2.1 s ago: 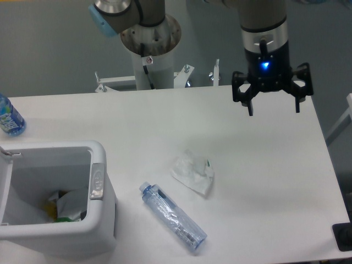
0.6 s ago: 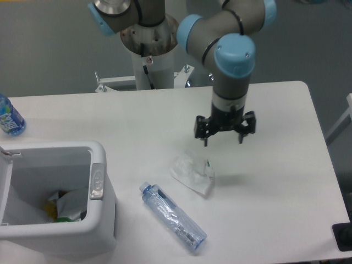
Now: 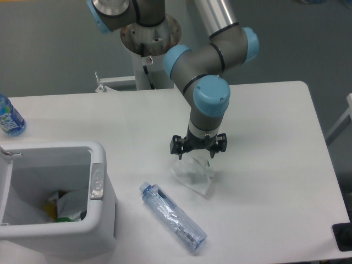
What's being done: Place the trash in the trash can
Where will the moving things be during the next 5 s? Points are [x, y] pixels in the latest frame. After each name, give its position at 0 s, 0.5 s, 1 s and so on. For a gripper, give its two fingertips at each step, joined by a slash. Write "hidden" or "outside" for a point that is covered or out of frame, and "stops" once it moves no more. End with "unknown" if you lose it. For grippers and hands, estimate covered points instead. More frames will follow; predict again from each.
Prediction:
crumpled white wrapper: [193, 173] [193, 173] [190, 176] [186, 180] [181, 184] [121, 185] [68, 187] [66, 196] [73, 207] stops
gripper: [210, 155]/[181, 157] [205, 157]/[185, 158] [199, 157]/[199, 157] [225, 157]/[225, 157] [222, 161]/[222, 161] [138, 162]/[138, 162] [84, 162]/[81, 161] [97, 163]/[52, 148] [149, 167]/[105, 158] [218, 185]/[183, 194] [239, 205]/[209, 217]

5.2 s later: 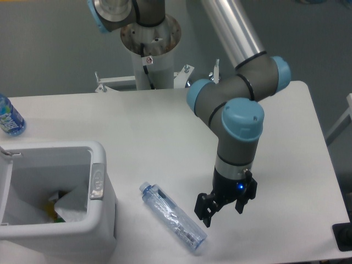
clear plastic bottle: [174, 217] [174, 217] [174, 217] [174, 217] [176, 214] [179, 211] [182, 208] [183, 207] [195, 208] [221, 197] [187, 186]
gripper: [238, 211]/[208, 223] [224, 222]/[195, 234] [211, 228]/[182, 238] [207, 230]/[179, 240] [207, 231]/[179, 241] [203, 233]/[182, 241] [202, 233]/[182, 240] [202, 233]/[183, 240] [211, 234]/[191, 240] [254, 226]/[229, 232] [228, 201]/[197, 203]

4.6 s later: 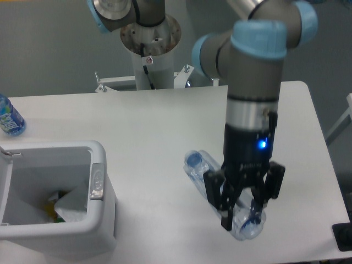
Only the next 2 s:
clear plastic bottle: [224, 195] [182, 185] [139, 191] [96, 202] [63, 210]
gripper: [255, 221]/[229, 226] [216, 201]/[184, 202] [129, 214]/[92, 211] [65, 239]/[27, 232] [80, 229]/[20, 218]

